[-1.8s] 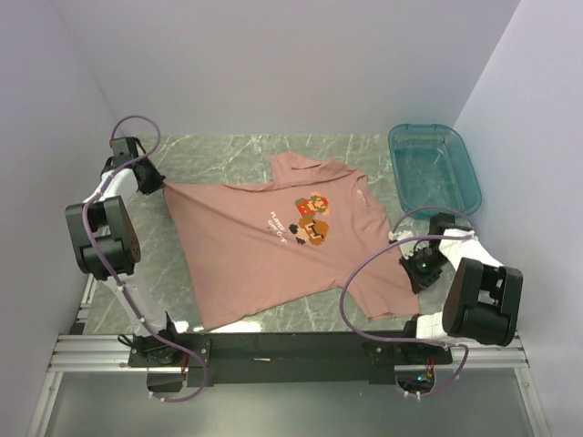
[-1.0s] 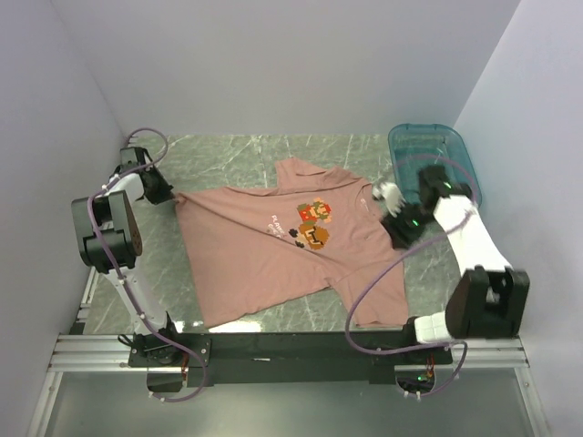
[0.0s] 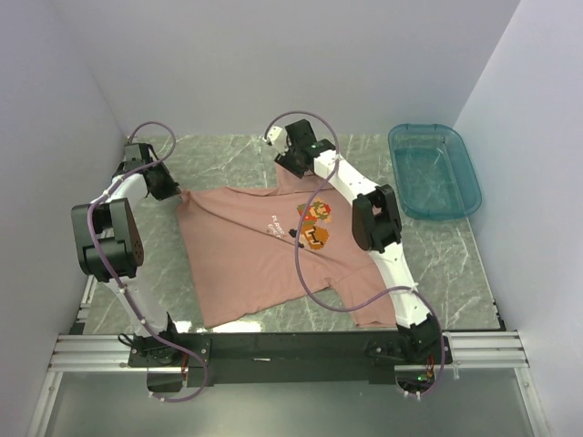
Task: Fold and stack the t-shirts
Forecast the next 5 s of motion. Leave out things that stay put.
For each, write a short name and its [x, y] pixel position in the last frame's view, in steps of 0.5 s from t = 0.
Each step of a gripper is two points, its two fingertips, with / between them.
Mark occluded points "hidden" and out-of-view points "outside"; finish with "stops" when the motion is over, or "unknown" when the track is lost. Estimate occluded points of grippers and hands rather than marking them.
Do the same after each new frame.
robot's left gripper: [180, 191]/[180, 191] [180, 191]/[180, 191] [180, 191]/[180, 191] [182, 191]/[182, 191] [183, 188]/[183, 188] [183, 186]/[183, 186] [184, 186]/[184, 186] [185, 186]/[185, 186] [185, 186]/[185, 186] [185, 186]/[185, 186] [185, 180]/[185, 180]
robot's right gripper: [296, 171]/[304, 158] [293, 173]/[300, 163] [296, 163]/[303, 156] [337, 182]/[344, 177] [355, 215]/[355, 215] [337, 166]/[343, 162] [322, 193]/[329, 188] [323, 193]/[330, 188] [326, 191]/[330, 189] [332, 180]/[332, 180] [347, 150]/[347, 150]

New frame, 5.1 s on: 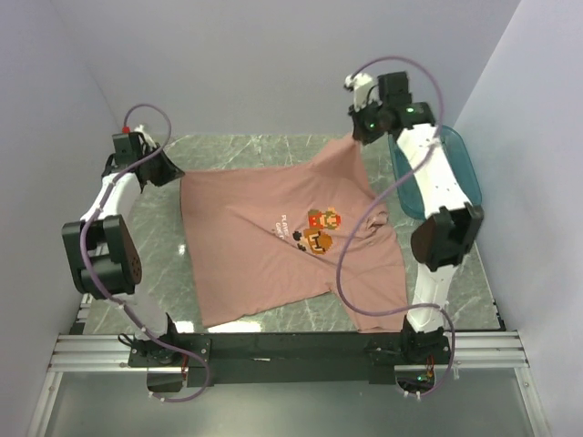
pink t-shirt with pixel-art print: [290, 235] [299, 143] [332, 165] [286, 234] [270, 233] [269, 227] [269, 227] [268, 230] [268, 234] [267, 237] [267, 241]
robot's left gripper: [183, 172]/[183, 172] [120, 84]/[120, 84] [41, 77]/[41, 77] [155, 148]/[155, 148] [179, 171]/[179, 171] [175, 160]/[175, 160] [174, 160]/[174, 160] [171, 168]/[171, 168] [166, 163]/[166, 163] [165, 170]/[165, 170] [167, 179]/[167, 179]
robot's right gripper: [354, 137]/[354, 137] [454, 58]/[454, 58] outside [387, 77]/[387, 77] [327, 139]/[327, 139] [326, 125]/[326, 125] [328, 124]/[328, 124] [329, 144]/[329, 144] [333, 151]/[333, 151] [338, 162]/[338, 162] [340, 171]/[340, 171]

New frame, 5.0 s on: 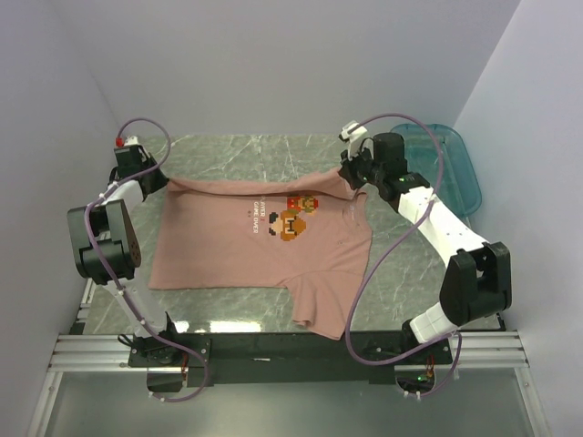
robot's left gripper: [167, 179]/[167, 179] [168, 185]/[168, 185] [149, 197]/[167, 185] [134, 191]/[153, 177] [141, 194]/[160, 181] [168, 210]/[189, 203] stops
robot's right gripper: [340, 172]/[340, 172] [340, 179]/[340, 179] [340, 187]/[340, 187] [338, 193]/[338, 193] [336, 211]/[336, 211] [331, 221]/[331, 221] [332, 228]/[332, 228] [316, 207]/[324, 195] [313, 220]/[322, 212] [313, 218]/[317, 215] [308, 224]/[308, 224]

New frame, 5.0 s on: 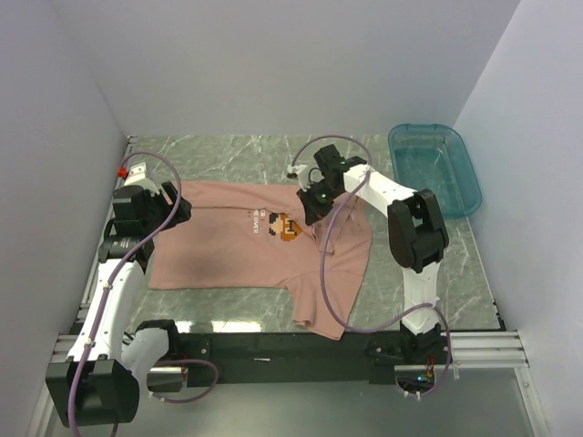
pink t-shirt with pixel-art print: [267, 246] [267, 246] [267, 246] [268, 246] [277, 239] [281, 236] stops
robot's left gripper: [168, 211]/[190, 204] [168, 212]/[190, 204] [168, 212]/[190, 204] [169, 213]/[191, 205] [170, 215]/[187, 207] [175, 212]/[185, 203] [176, 205]/[184, 197] [176, 202]/[180, 198] [170, 201]/[174, 197] [164, 197]/[175, 188] [163, 199]/[173, 191]
robot's right gripper: [306, 224]/[306, 224] [293, 243]/[296, 235] [350, 189]/[360, 185] [355, 188]/[356, 188] [368, 171]/[368, 171] [368, 174]/[368, 174] [366, 174]/[366, 174] [366, 174]/[366, 174] [366, 174]/[366, 174] [366, 175]/[366, 175] [368, 169]/[368, 169]

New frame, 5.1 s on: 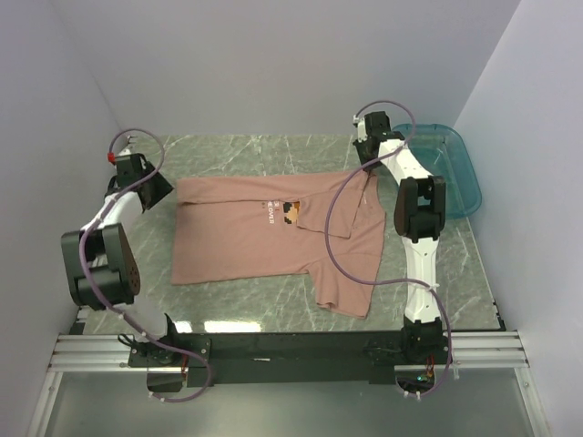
pink t-shirt with pixel-art print: [283, 233] [283, 233] [283, 233] [283, 233] [283, 233] [283, 233] [283, 233] [283, 232] [282, 228] [281, 223] [280, 216]
robot's left gripper: [160, 197]/[171, 188] [157, 204]/[173, 189] [178, 262]/[186, 244] [174, 286]/[179, 270] [176, 273]/[176, 273] [176, 272]/[176, 272] [177, 272]/[177, 272] [176, 271]/[176, 271] [175, 269]/[175, 269] [174, 257]/[174, 257] [174, 242]/[174, 242]
robot's right gripper: [365, 169]/[369, 168] [352, 157]/[368, 149] [325, 275]/[326, 255] [324, 259]/[327, 239] [334, 273]/[333, 253] [366, 316]/[358, 297] [363, 316]/[359, 309] [355, 296]/[355, 296] [360, 270]/[360, 270] [358, 237]/[358, 237] [361, 214]/[361, 214]

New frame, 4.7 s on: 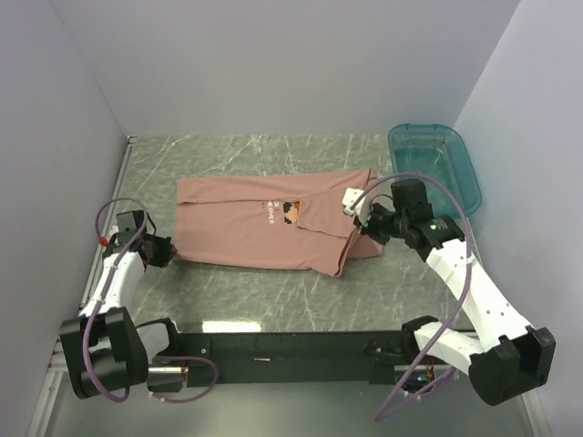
pink t-shirt with pixel-art print: [281, 220] [280, 213] [279, 209] [279, 209] stops
robot's left gripper: [174, 251]/[174, 251] [174, 234]/[174, 234] [174, 225]/[174, 225] [175, 225]/[175, 225] [174, 221]/[174, 221] [174, 221]/[174, 221] [175, 218]/[175, 218] [175, 216]/[175, 216] [175, 217]/[178, 211] [152, 193]/[165, 178] [161, 219]/[177, 206]
robot's right gripper: [360, 228]/[360, 228] [360, 206]/[360, 206] [354, 186]/[354, 186] [355, 182]/[355, 182] [352, 176]/[352, 176] [356, 168]/[356, 168] [356, 171]/[356, 171] [358, 170]/[358, 170] [357, 170]/[357, 170] [355, 167]/[355, 167] [351, 161]/[351, 161]

